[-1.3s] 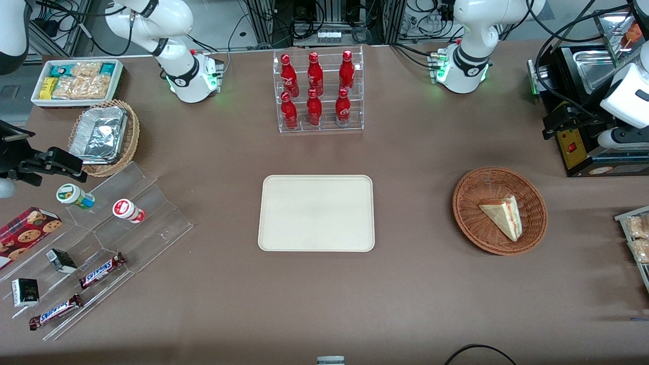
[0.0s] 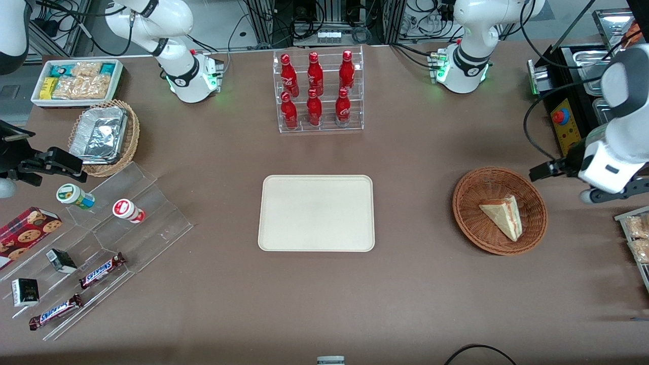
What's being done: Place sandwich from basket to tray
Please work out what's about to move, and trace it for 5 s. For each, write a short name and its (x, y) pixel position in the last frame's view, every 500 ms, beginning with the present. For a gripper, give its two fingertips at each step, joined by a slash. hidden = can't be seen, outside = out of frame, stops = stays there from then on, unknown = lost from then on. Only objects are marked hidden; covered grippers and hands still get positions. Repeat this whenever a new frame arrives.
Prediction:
triangular sandwich: (505, 216) (505, 216) (505, 216) (505, 216) (501, 218) (487, 219) (445, 218) (413, 217) (380, 217) (352, 216) (352, 216)
gripper: (533, 178)/(566, 169) (514, 201)/(540, 189) (505, 214)/(525, 198) (496, 218)/(513, 203) (496, 214)/(505, 207) (485, 213)/(493, 208) (437, 208)/(445, 206) (383, 199)/(392, 199) (354, 206)/(362, 206) (349, 206)/(361, 206) (350, 207)/(379, 207)

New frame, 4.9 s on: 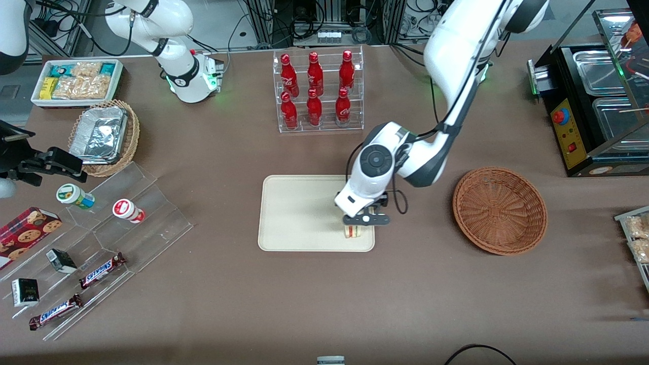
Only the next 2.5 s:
gripper: (346, 207)/(373, 207) (402, 207)/(434, 201) (487, 185)/(522, 182) (528, 158)/(567, 154) (539, 150)/(580, 147) (543, 143)/(584, 141)

